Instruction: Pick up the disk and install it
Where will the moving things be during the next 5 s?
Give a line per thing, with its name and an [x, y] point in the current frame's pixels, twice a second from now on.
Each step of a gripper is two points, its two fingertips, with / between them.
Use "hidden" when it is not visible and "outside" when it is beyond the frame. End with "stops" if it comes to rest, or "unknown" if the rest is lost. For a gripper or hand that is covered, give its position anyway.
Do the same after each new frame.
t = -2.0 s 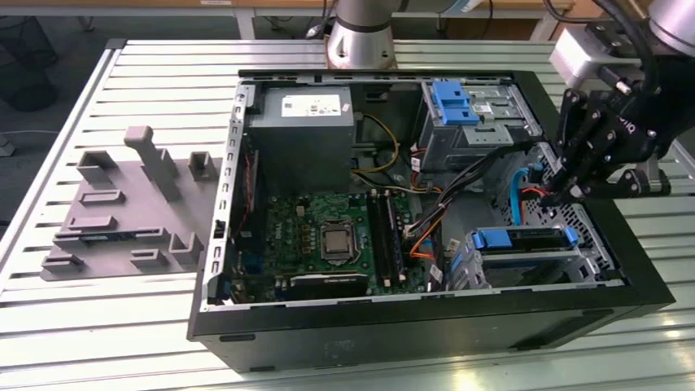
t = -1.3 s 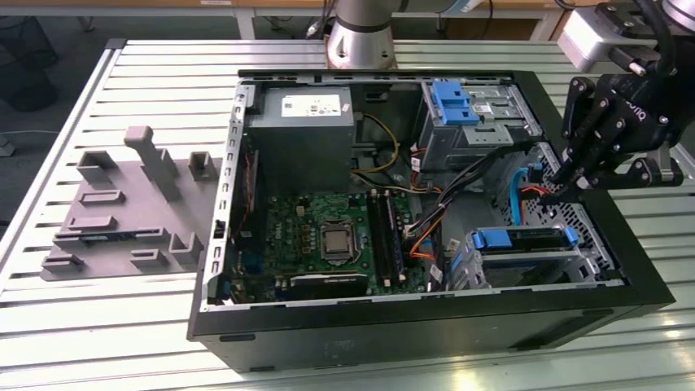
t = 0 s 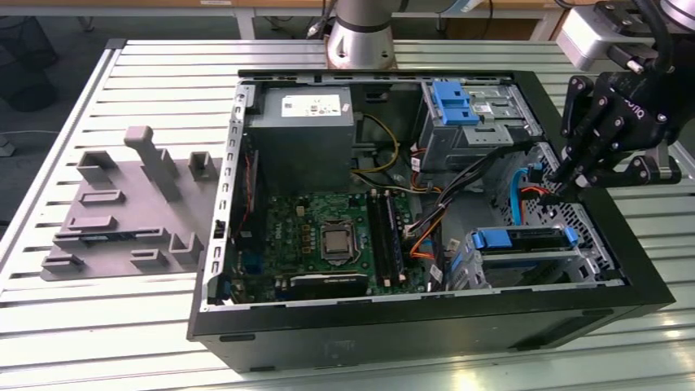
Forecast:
gripper: [562, 181]/[568, 191] [562, 180]/[568, 190] [562, 179]/[567, 190] [561, 179]/[567, 189] [561, 178]/[567, 189] [561, 178]/[567, 189] [564, 183]/[565, 184] [563, 181]/[565, 186] [561, 178]/[567, 189] [560, 176]/[569, 191] [556, 167]/[574, 199]

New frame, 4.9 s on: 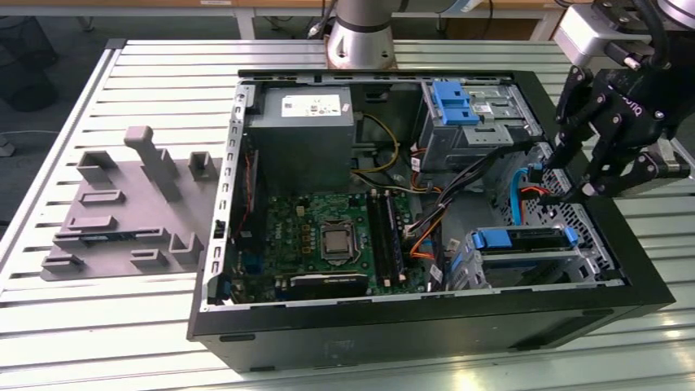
gripper: [557, 169]/[573, 197] [555, 159]/[580, 204] [554, 151]/[586, 208] [554, 146]/[590, 209] [554, 147]/[590, 209] [555, 160]/[579, 203] [556, 167]/[574, 198] [559, 175]/[569, 192] [563, 182]/[565, 185] stops

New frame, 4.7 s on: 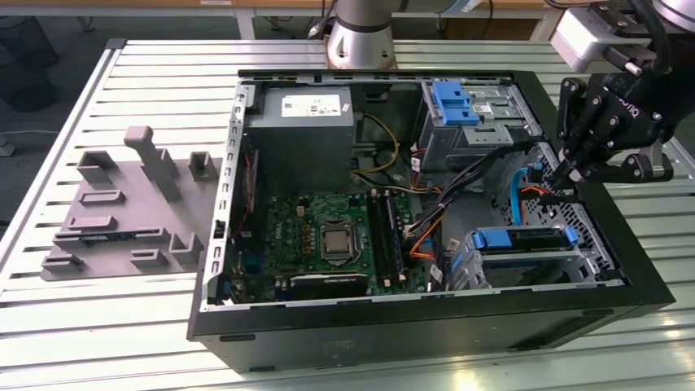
gripper: [561, 184]/[561, 185] [560, 183]/[563, 188] [563, 194]/[567, 200] [564, 192]/[568, 198] [564, 192]/[567, 198] [563, 192]/[567, 198] [560, 187]/[570, 202] [559, 184]/[573, 205] [559, 183]/[573, 204] [559, 183]/[572, 204] [562, 189]/[568, 199]

